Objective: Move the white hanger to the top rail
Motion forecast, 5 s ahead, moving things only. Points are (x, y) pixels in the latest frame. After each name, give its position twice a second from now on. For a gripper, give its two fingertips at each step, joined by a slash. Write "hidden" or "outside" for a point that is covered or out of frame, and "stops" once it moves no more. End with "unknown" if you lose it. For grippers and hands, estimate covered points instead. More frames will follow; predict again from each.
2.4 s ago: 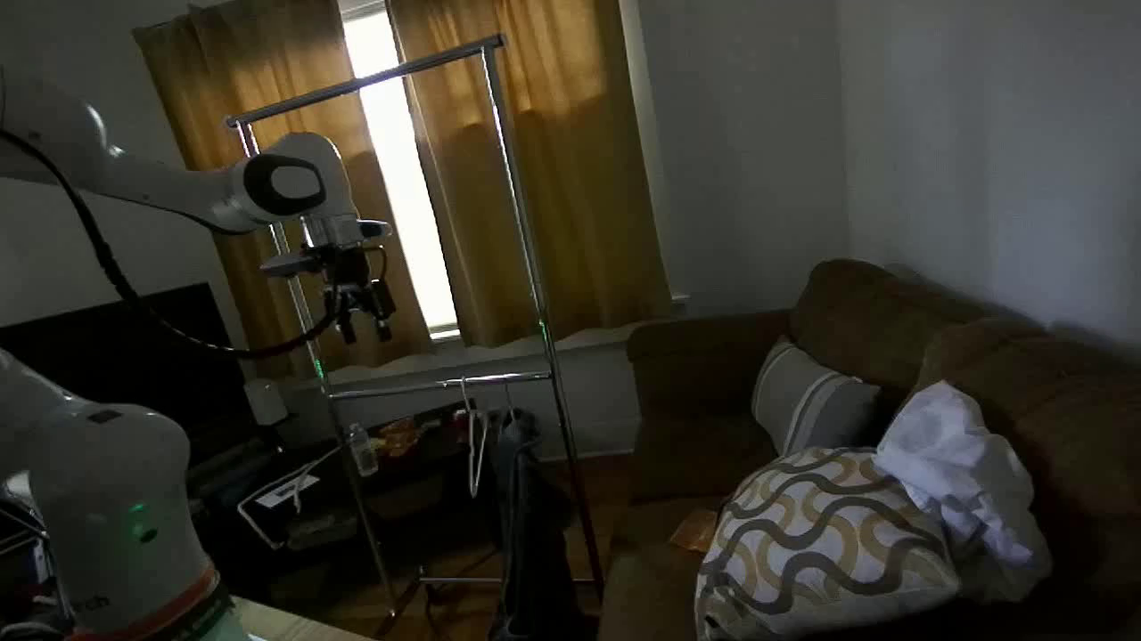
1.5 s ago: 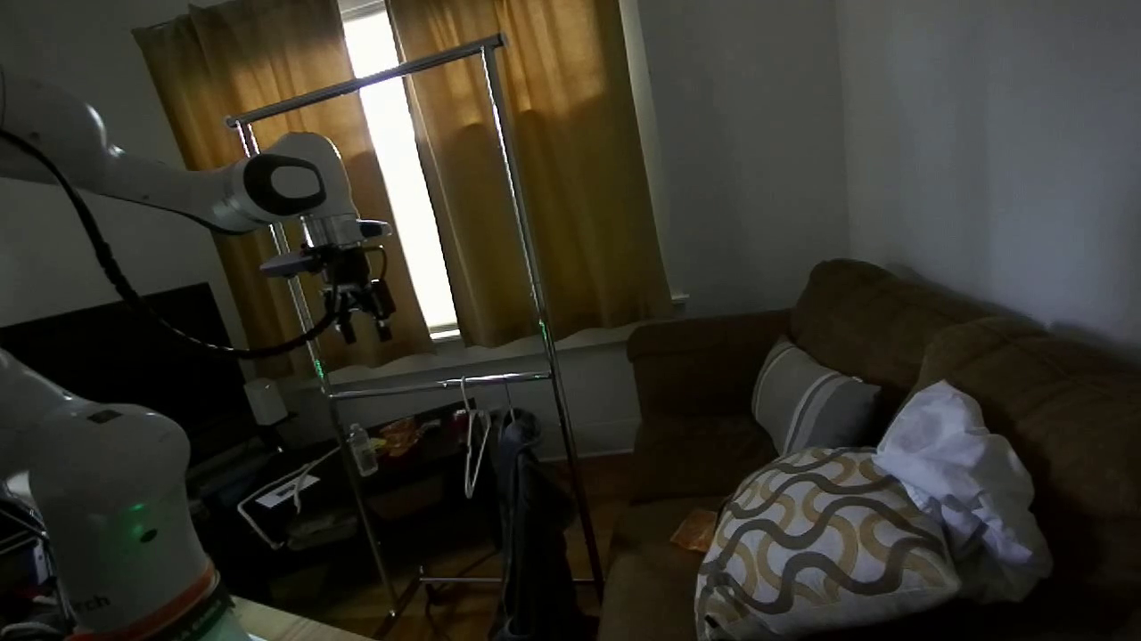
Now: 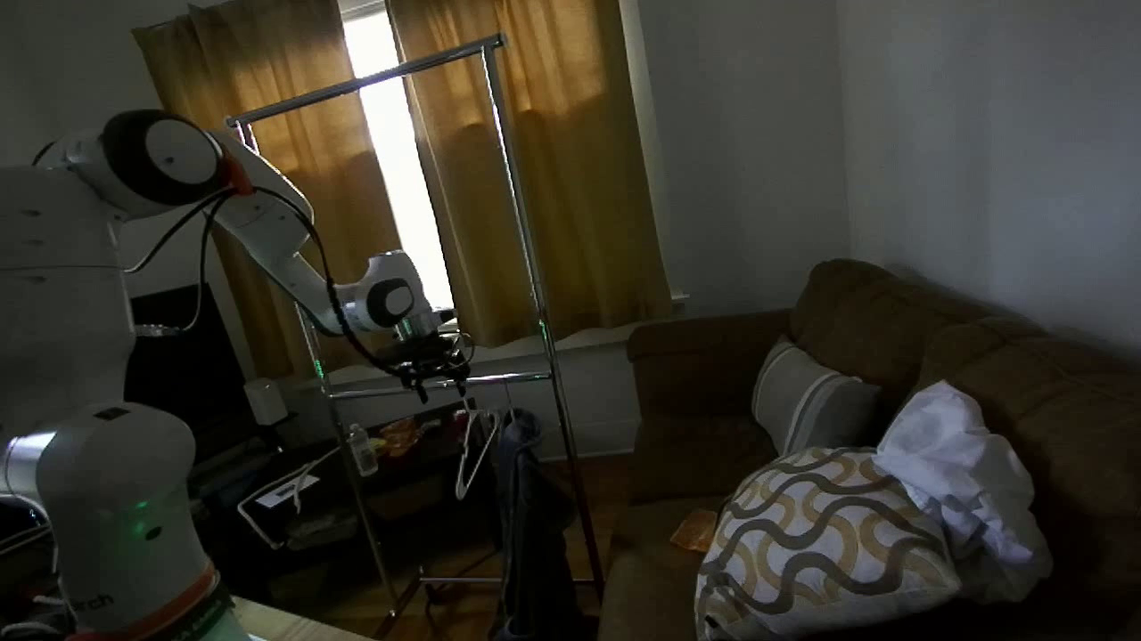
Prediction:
gripper: (463, 394)/(428, 401) (472, 403)/(438, 410) (473, 402)/(440, 408) (475, 418)/(443, 421) (481, 420)/(452, 421) (480, 420)/(464, 420) (478, 420)/(473, 420) (480, 421)/(476, 421) (480, 419)/(478, 419) (468, 415)/(466, 415) (457, 416)/(455, 416)

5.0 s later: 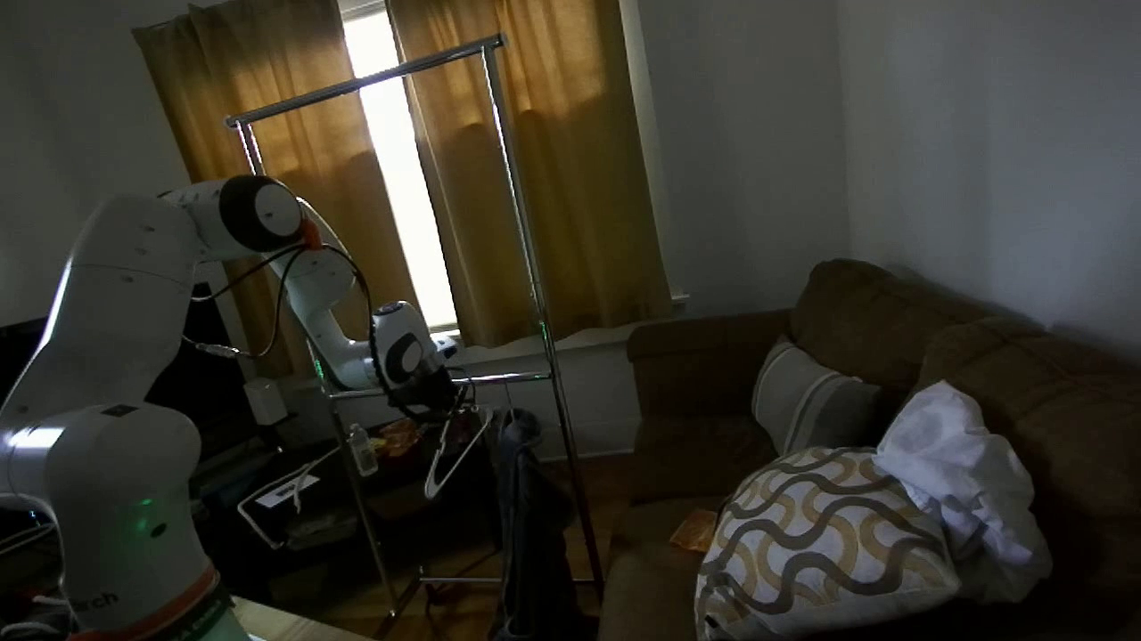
white hanger: (456, 443) (438, 435) (414, 410) (398, 375) (394, 363) (396, 336) (399, 291) (403, 244) (403, 234) (403, 205) (404, 173)
gripper: (457, 416)/(455, 416) (440, 409)/(437, 410) (416, 384)/(413, 385) (399, 346)/(396, 347) (397, 341)/(394, 342) (400, 318)/(397, 319) (397, 268)/(395, 269) (396, 223)/(393, 225) (396, 213)/(393, 215) (393, 186)/(391, 187) (388, 149)/(386, 150)

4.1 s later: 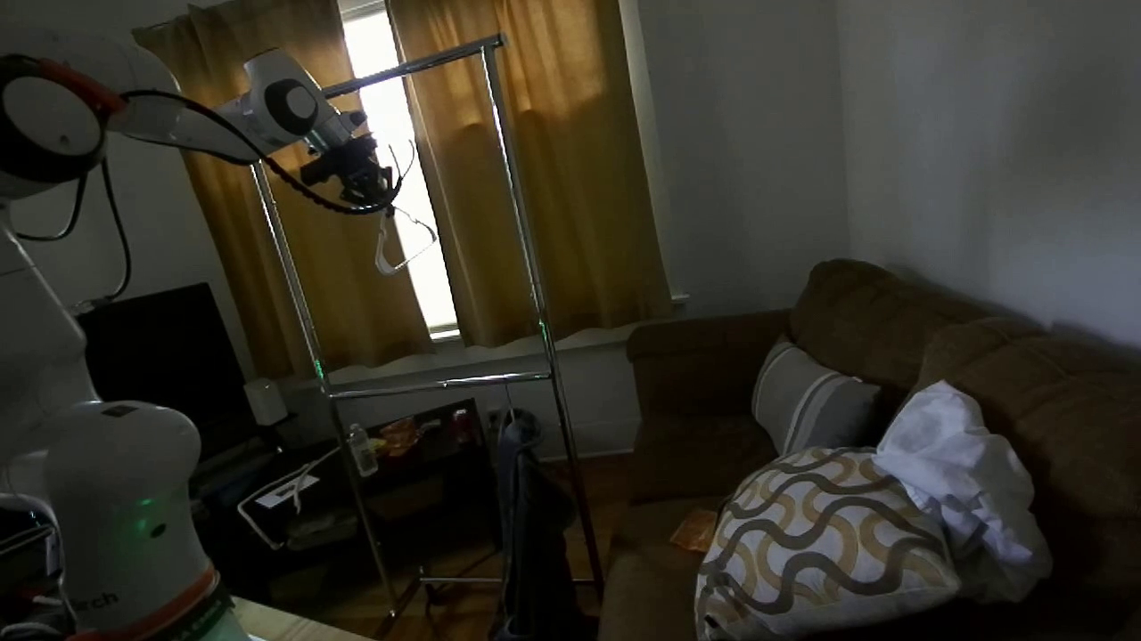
white hanger: (403, 233) (404, 201) (404, 168) (405, 142) (407, 141) (407, 138) (410, 131) (413, 130) (417, 130) (408, 136) (402, 139)
gripper: (396, 213)/(393, 215) (392, 179)/(390, 181) (388, 145)/(386, 146) (392, 121)/(390, 122) (393, 120)/(391, 122) (393, 120)/(390, 121) (394, 107)/(392, 108) (404, 109)/(401, 110) (413, 114)/(410, 115) (418, 123)/(413, 125) (421, 122)/(398, 132)

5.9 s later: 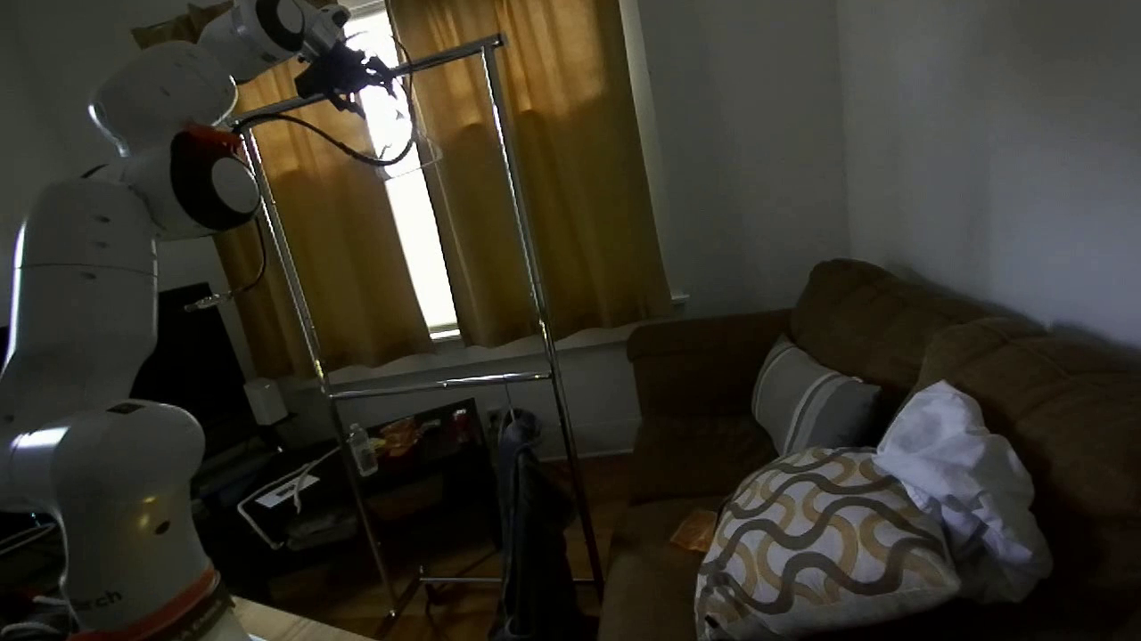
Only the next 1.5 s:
gripper: (399, 99)/(370, 116) (379, 73)/(356, 95) (355, 49)/(337, 72) (345, 53)/(327, 72)

